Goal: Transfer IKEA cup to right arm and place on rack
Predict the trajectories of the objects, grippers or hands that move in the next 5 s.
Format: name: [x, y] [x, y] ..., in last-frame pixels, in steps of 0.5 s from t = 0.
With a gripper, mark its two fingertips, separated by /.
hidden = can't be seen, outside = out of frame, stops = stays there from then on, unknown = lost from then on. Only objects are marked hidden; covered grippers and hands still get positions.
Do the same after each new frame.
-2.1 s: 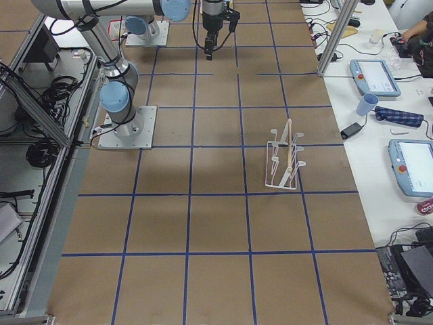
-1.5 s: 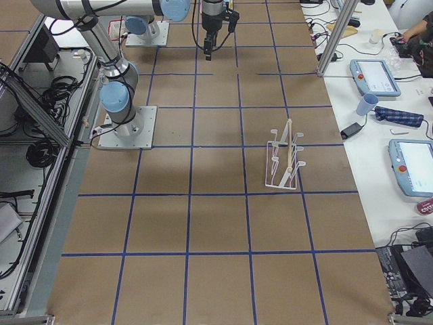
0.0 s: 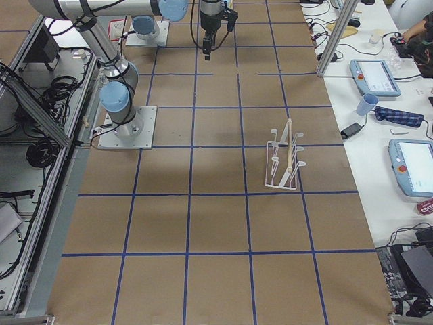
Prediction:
black gripper: [208, 60]/[208, 55] [208, 59]/[208, 54] [208, 59]/[208, 54] [208, 59]/[208, 55] [208, 60]/[208, 55] [208, 58]/[208, 53] [209, 56]/[209, 51] [212, 51]/[212, 46] [216, 43]/[217, 38] outside outside

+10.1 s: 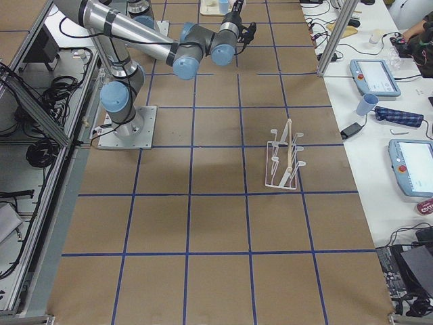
pale pink cup: hidden hidden hidden [241, 95] [254, 104] [261, 114] [265, 122] [268, 126] [270, 130] [272, 133] [273, 134]
black gripper: outside outside outside [245, 96]/[244, 90] [258, 104]/[257, 98] [264, 115]/[263, 108] [268, 123]/[267, 116] [270, 127]/[269, 120] [273, 131]/[271, 124] [274, 134]/[272, 127] [272, 135]/[271, 128]

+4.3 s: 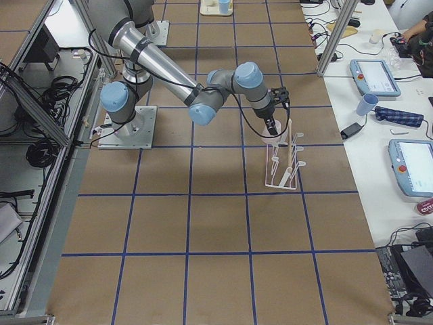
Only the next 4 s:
black gripper: [274, 134]/[273, 127] [273, 135]/[271, 128] [271, 136]/[270, 128] [270, 137]/[269, 128] [251, 116]/[250, 108] [231, 93]/[231, 87] [214, 74]/[214, 69] [203, 62]/[203, 57] [204, 59]/[204, 55]

